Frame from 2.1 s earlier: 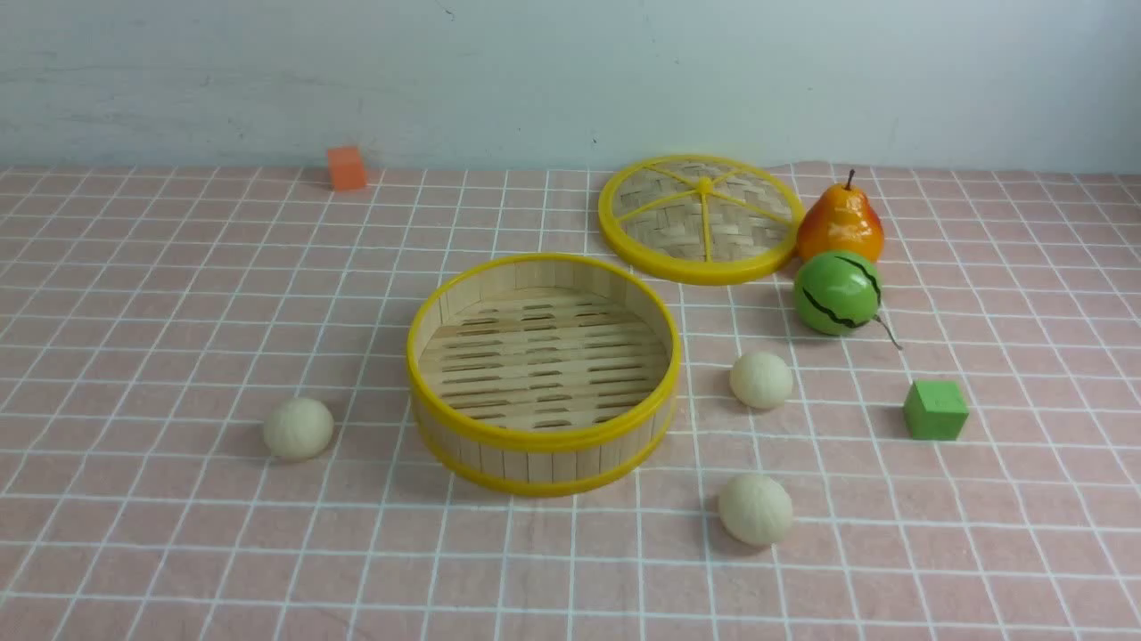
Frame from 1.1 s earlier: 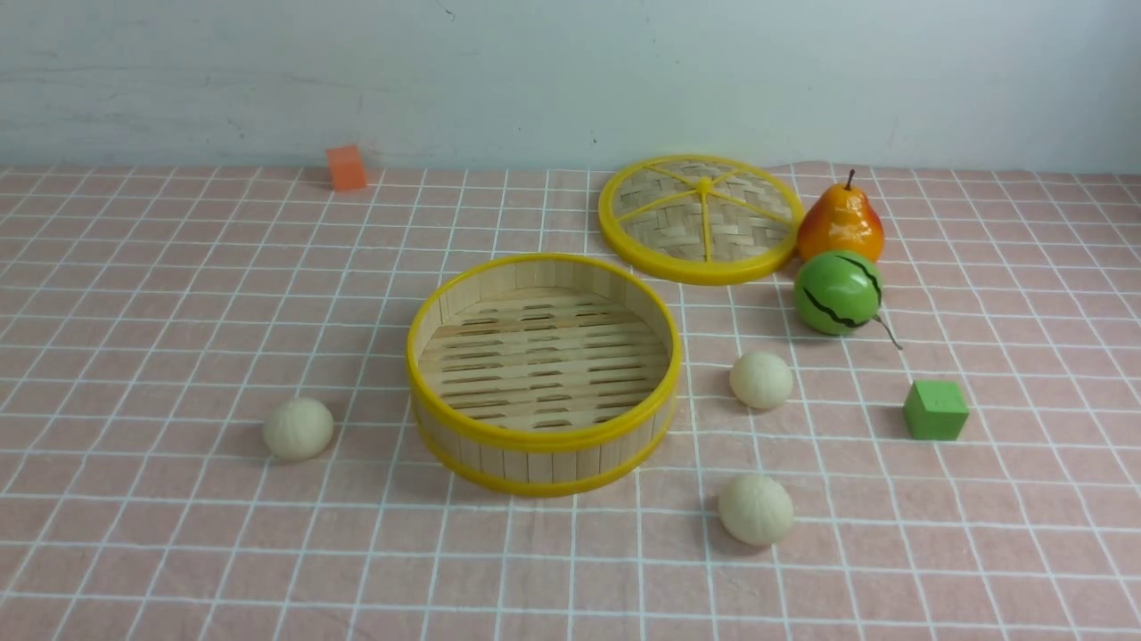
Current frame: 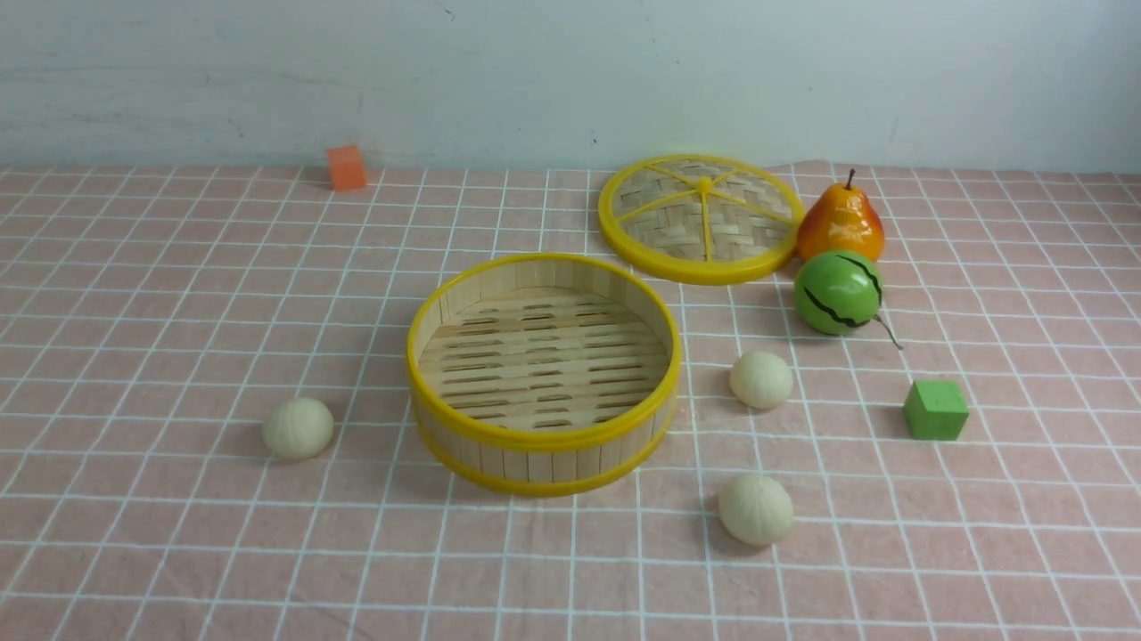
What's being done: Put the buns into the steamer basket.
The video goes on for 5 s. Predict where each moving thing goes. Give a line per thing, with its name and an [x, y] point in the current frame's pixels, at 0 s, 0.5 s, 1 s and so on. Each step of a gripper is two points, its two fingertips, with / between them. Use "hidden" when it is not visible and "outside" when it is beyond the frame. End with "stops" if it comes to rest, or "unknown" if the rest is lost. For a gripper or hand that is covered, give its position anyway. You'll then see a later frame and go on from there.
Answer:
white bun: [298, 429] [298, 429] [298, 429] [297, 429] [290, 427] [310, 381] [404, 355] [489, 360] stops
white bun: [756, 509] [756, 509] [756, 509] [756, 509] [756, 509] [756, 509] [756, 509] [756, 509] [756, 509] [759, 446] [723, 395]
robot's left gripper: outside outside [230, 403]/[233, 402] [239, 406]/[298, 405] [290, 407]/[345, 416] [303, 411]/[317, 412] [487, 279]/[488, 279] [492, 340]/[557, 357] [390, 112]/[469, 123] [122, 249]/[170, 255] [85, 537]/[126, 545]
robot's right gripper: outside outside [1044, 511]/[1046, 510] [1021, 517]/[1025, 516] [1015, 516]/[1019, 516] [1004, 517]/[1011, 516] [995, 520]/[1004, 518] [979, 543]/[996, 541] [759, 497]/[811, 474] [754, 490]/[762, 486] [589, 290]/[592, 287]

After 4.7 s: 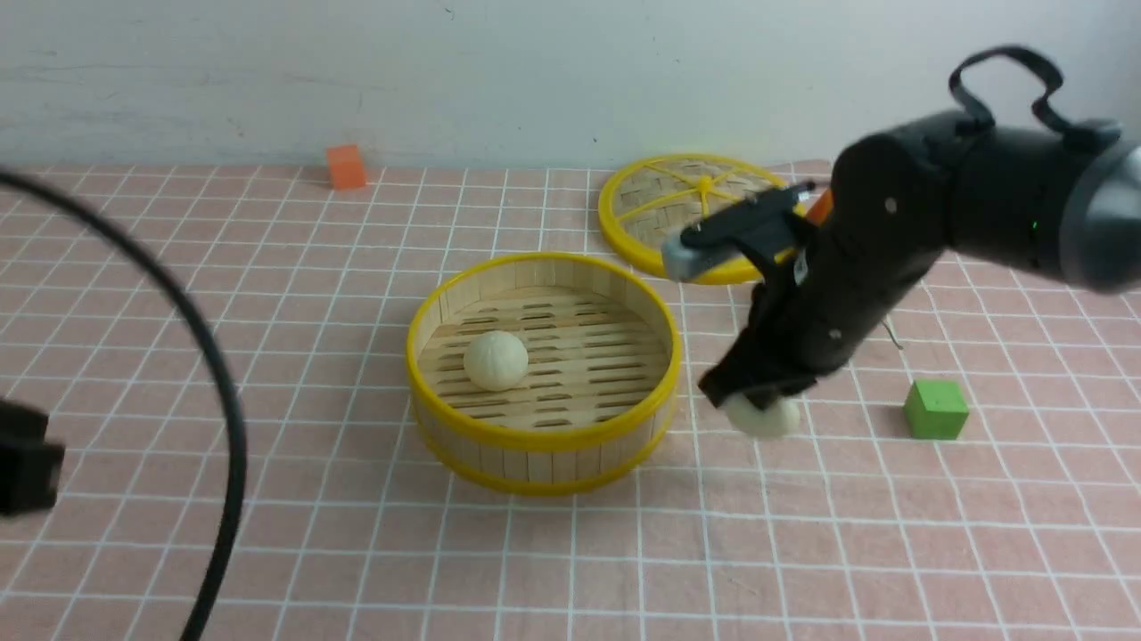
white bun: [761, 404] [698, 389] [635, 375] [572, 360] stops
white bun: hidden hidden hidden [761, 379] [761, 379] [761, 379] [739, 348] [646, 259] [548, 299] [560, 319] [563, 322]
robot's left gripper: outside/[41, 423] [81, 508]/[122, 517] [74, 504]/[116, 514] [69, 500]/[113, 511] [64, 496]/[110, 508] stops
robot's right gripper: [747, 401]/[751, 399] [564, 356]/[572, 348] [586, 223]/[653, 175] [732, 348]/[779, 333] [730, 373]/[769, 360] [744, 373]/[800, 354] [773, 381]/[776, 379] [622, 282]/[625, 279] [556, 322]/[566, 311] [534, 323]/[569, 290] [564, 236]/[589, 214]

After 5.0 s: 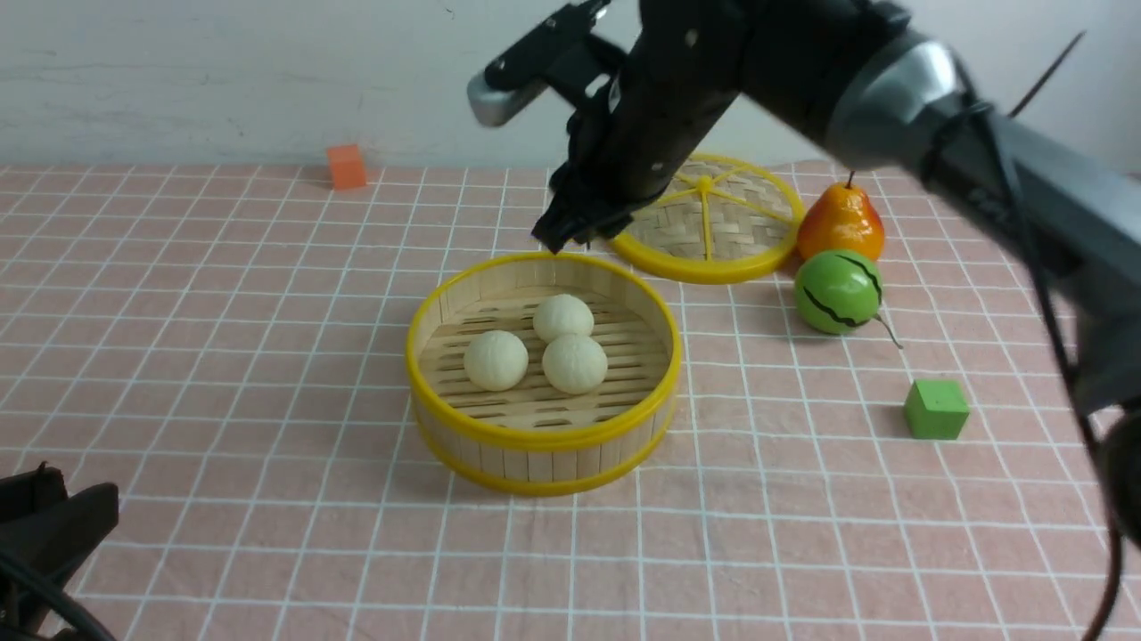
robot's left gripper: [60, 494]/[110, 507] outside outside outside outside outside outside outside outside outside outside
robot's right gripper: [564, 236]/[589, 214] outside outside [1100, 563]/[1103, 561] outside outside outside stops

